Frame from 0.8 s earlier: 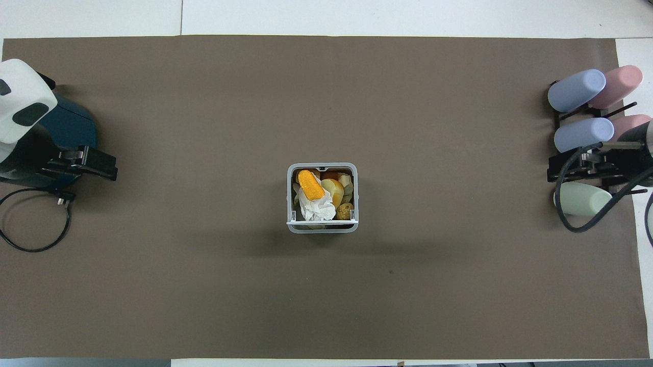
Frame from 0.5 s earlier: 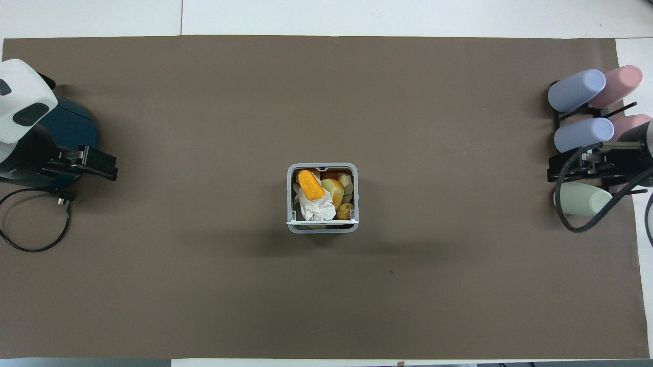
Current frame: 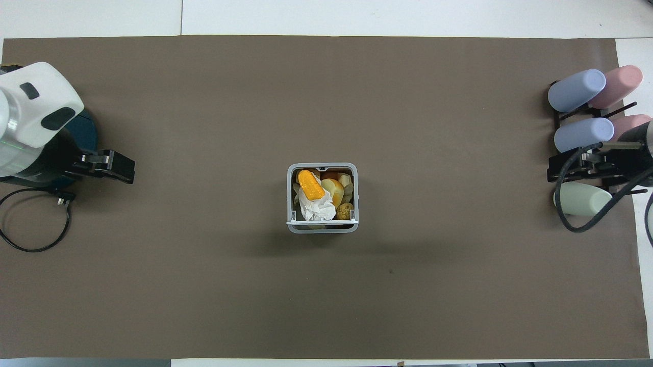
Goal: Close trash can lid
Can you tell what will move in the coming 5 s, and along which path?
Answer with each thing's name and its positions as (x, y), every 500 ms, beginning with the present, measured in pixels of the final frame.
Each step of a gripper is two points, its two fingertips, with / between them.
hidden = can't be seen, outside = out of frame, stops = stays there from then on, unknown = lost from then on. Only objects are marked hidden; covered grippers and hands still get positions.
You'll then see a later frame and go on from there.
white trash can lid: (322, 224) (322, 224) (322, 224) hidden (322, 209) (322, 201) stops
robot's left gripper: (128, 176)/(78, 174) (226, 208)/(223, 208) (322, 262)/(322, 262) (325, 236)/(325, 236) (319, 205)/(319, 205) (313, 184)/(312, 184) (311, 176)/(310, 176) (305, 168)/(305, 168) (308, 167)/(307, 167) stops

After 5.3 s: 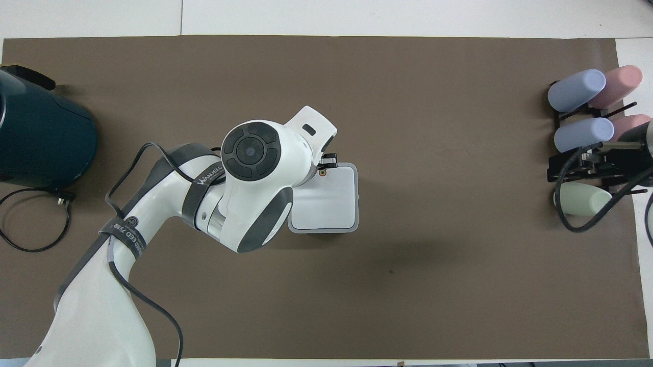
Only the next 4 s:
robot's left gripper: (312, 164)/(312, 164) (314, 165)/(314, 165) (314, 165)/(313, 165) (314, 165)/(313, 165) (300, 164)/(299, 164) (217, 154)/(217, 154) (110, 161)/(95, 161) (82, 186)/(27, 187) (78, 193)/(23, 193)

